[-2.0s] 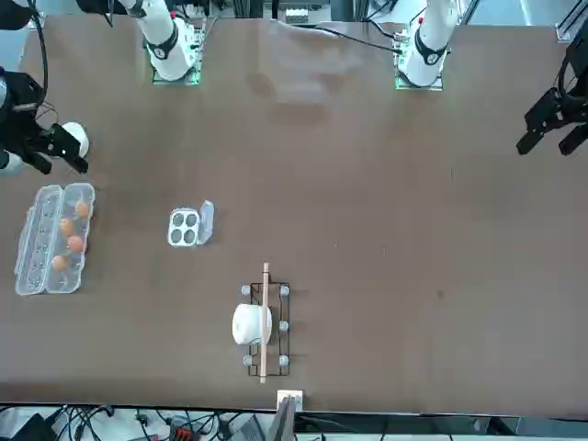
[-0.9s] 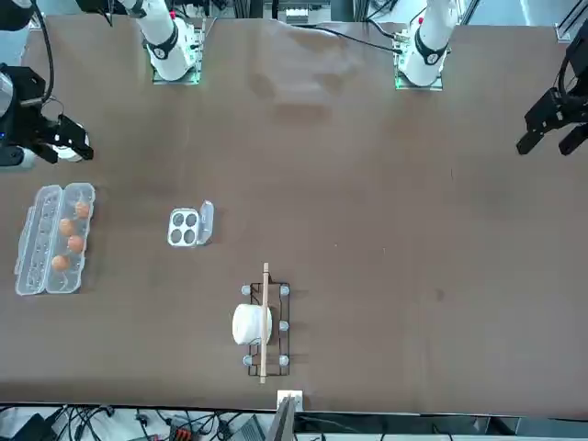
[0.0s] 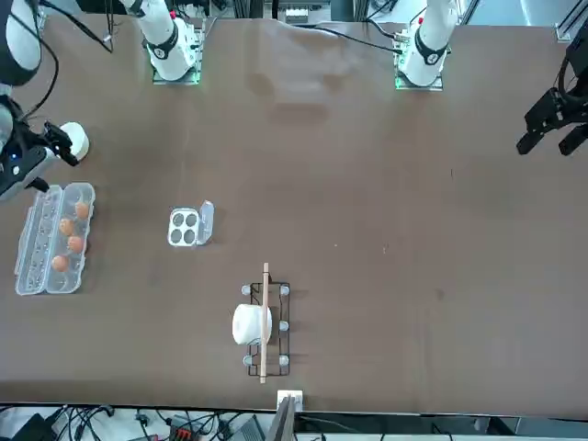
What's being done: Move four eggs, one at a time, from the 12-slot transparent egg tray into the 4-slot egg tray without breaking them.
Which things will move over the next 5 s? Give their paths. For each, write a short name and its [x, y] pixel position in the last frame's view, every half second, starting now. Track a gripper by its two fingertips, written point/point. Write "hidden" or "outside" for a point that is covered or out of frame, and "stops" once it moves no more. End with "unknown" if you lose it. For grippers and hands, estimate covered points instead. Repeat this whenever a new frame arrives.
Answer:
left gripper: [75, 164]/[46, 189] [74, 178]/[57, 209] [77, 190]/[64, 221] [80, 195]/[68, 224] [84, 195]/[73, 223] [87, 196]/[77, 222] [89, 197]/[79, 221] stops

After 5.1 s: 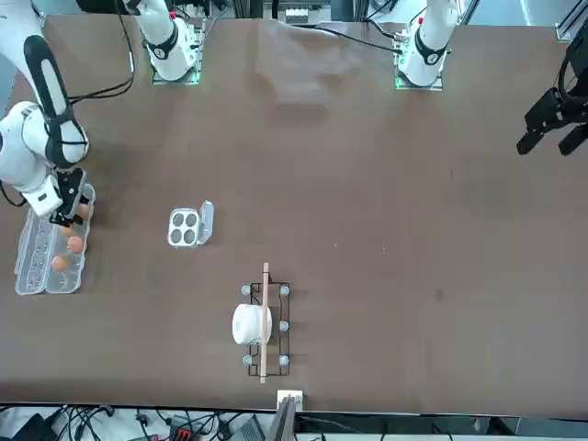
brown egg: [81, 211] [74, 210] [59, 198] [80, 196] [135, 198] hidden hidden hidden hidden hidden hidden
left gripper: [88, 201]/[81, 222] [78, 200]/[72, 221] [65, 187]/[55, 209] [89, 186]/[75, 206] [143, 191]/[128, 206] [168, 197]/[154, 212] [189, 203]/[175, 217] [195, 207]/[181, 220] [197, 209]/[184, 222] stops

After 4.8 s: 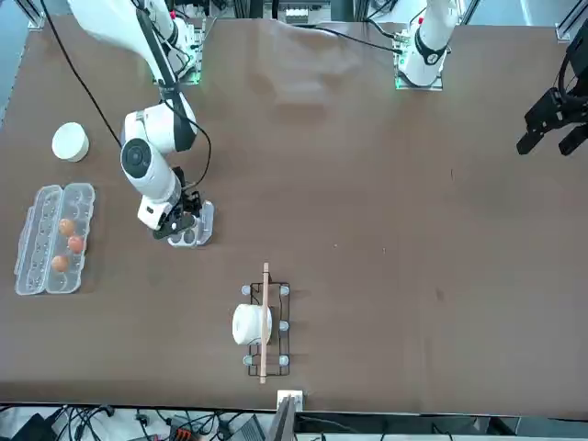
left gripper: [199, 209]/[187, 223] [202, 207]/[185, 225] [192, 213]/[176, 229] [145, 211]/[127, 232] [104, 210]/[84, 236] [90, 221]/[75, 253] [83, 224]/[73, 255] [81, 225]/[73, 256] [81, 227]/[74, 256] [82, 231]/[76, 256] [83, 235]/[78, 256]

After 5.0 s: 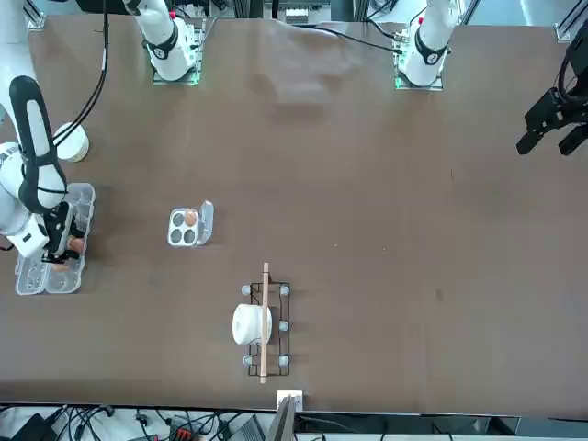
brown egg: [75, 244] [72, 243] [66, 233] [96, 225] [122, 223] [149, 221] [169, 224] [181, 228] [186, 230] [187, 233] [187, 235]
left gripper: [83, 235]/[78, 256] [79, 233]/[73, 255] [74, 222]/[66, 245] [103, 215]/[92, 236] [130, 215]/[118, 234] [158, 215]/[144, 231] [179, 218]/[164, 233] [191, 222]/[175, 238] [196, 224]/[180, 240] [196, 226]/[181, 242] [197, 229]/[182, 244]

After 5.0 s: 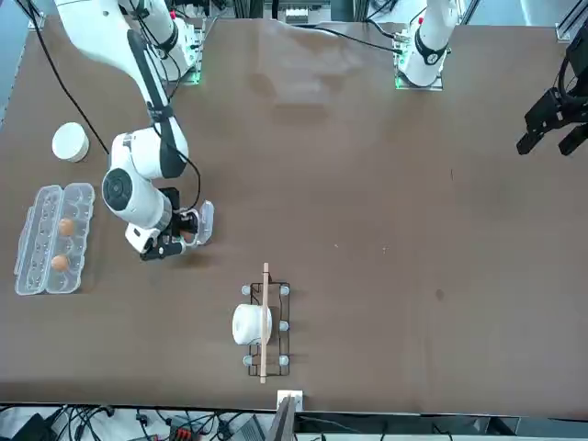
left gripper: [197, 229]/[182, 244] [198, 227]/[180, 247] [179, 218]/[163, 240] [136, 208]/[116, 233] [99, 205]/[82, 233] [77, 203]/[66, 234] [71, 206]/[61, 236] [67, 209]/[58, 238] [68, 210]/[59, 238] stops

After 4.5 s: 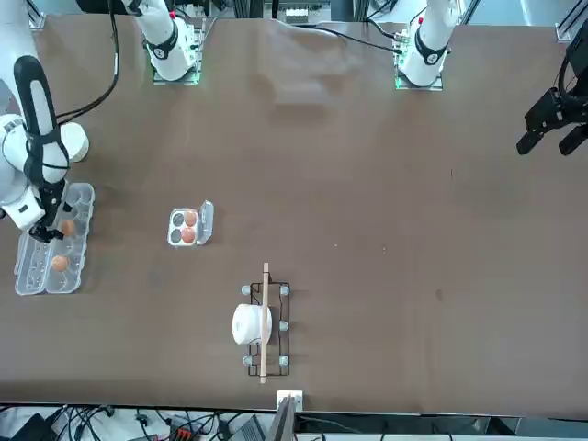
brown egg: [66, 227] [66, 227] [66, 227] [66, 227] [66, 227] [64, 226] [61, 225] [58, 223] [75, 221] [92, 220] [113, 220]
left gripper: [71, 209]/[62, 237] [71, 212]/[64, 239] [72, 215]/[65, 241] [73, 216]/[66, 241] [73, 216]/[66, 240] [70, 216]/[63, 238] [67, 215]/[59, 237] [63, 213]/[55, 235] [81, 211]/[71, 233] [99, 209]/[87, 230] [120, 210]/[106, 228]

